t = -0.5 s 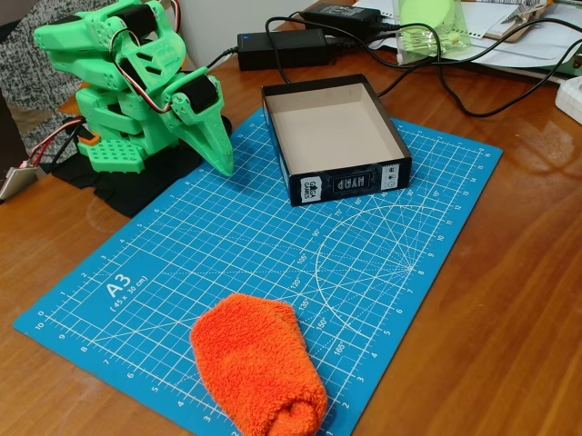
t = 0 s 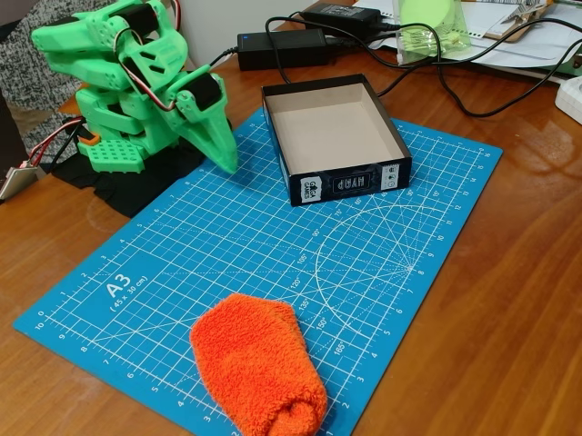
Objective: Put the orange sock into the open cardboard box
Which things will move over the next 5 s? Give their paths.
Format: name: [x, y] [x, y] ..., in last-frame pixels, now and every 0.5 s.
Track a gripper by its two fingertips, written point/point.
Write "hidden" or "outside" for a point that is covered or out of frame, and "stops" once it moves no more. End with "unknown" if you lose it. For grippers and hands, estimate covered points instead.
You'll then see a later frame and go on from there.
orange sock: [260, 366] [260, 366] [260, 366] [260, 366] [260, 366] [260, 366] [262, 369] [243, 383] [274, 286] [306, 188] [337, 90]
gripper: [235, 170]/[235, 170] [235, 170]/[235, 170] [254, 169]/[263, 161] [232, 271]/[258, 261] [180, 350]/[212, 341] [194, 364]/[288, 337] [218, 389]/[300, 365] [236, 398]/[241, 397] [324, 214]/[328, 212] [331, 85]/[334, 83] [330, 96]/[355, 79]

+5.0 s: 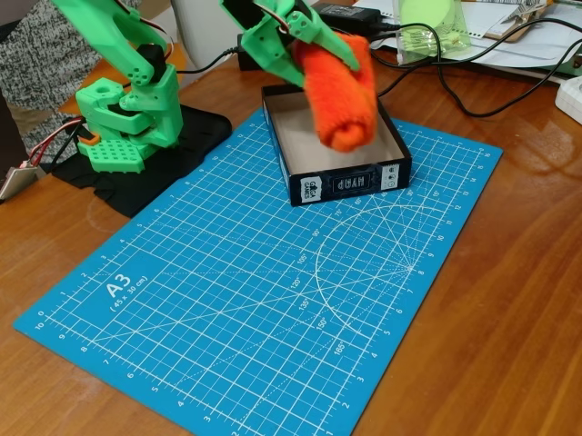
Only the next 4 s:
orange sock: [337, 90] [338, 105] [338, 121] [338, 130] stops
gripper: [330, 96]/[355, 79] [324, 96]/[354, 75] [266, 117]/[282, 110] [230, 169]/[238, 166] [233, 169]/[233, 169] [235, 170]/[235, 170] [238, 167]/[239, 167] [252, 153]/[252, 153] [253, 141]/[254, 137]

